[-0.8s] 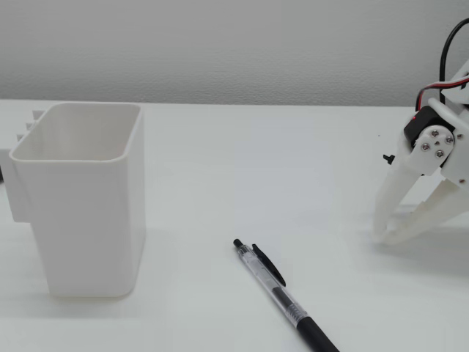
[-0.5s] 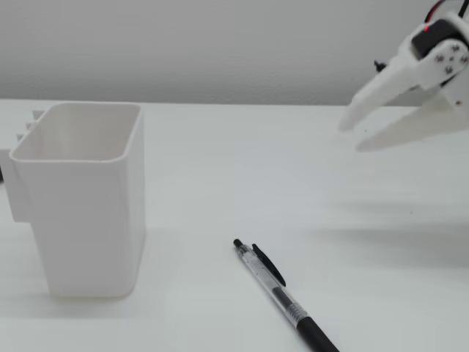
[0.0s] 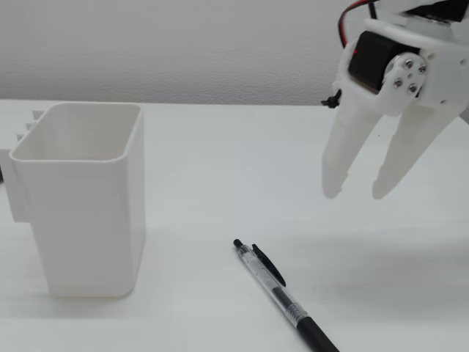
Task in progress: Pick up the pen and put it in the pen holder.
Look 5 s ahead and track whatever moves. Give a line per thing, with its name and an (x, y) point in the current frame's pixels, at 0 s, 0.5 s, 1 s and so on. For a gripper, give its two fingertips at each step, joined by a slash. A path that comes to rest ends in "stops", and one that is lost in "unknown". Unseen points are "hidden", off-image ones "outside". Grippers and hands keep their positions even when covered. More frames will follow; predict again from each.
black and clear pen: (292, 308) (286, 309) (280, 310) (276, 311) (276, 311) (273, 311) (273, 309) (290, 282) (273, 93) (150, 35) (75, 10)
white robot gripper: (331, 196)/(377, 197) (301, 208)/(353, 207) (272, 221)/(328, 217) (250, 249)/(308, 241) (246, 314)/(306, 298) (233, 326)/(294, 311) (256, 313)/(283, 308) (272, 285)/(300, 279) (251, 84)/(279, 86) outside outside

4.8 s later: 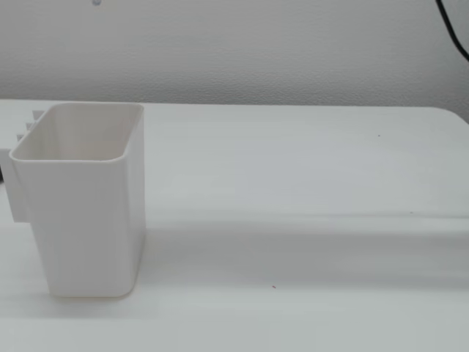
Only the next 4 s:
black and clear pen: (77, 0) (71, 24) (66, 48) (81, 104) (105, 170) stops
white robot gripper: outside outside (48, 31)/(70, 43) (51, 28)/(74, 41) (55, 26)/(80, 40) outside (348, 175)/(369, 192) (349, 212)/(362, 226) (354, 215)/(362, 227)

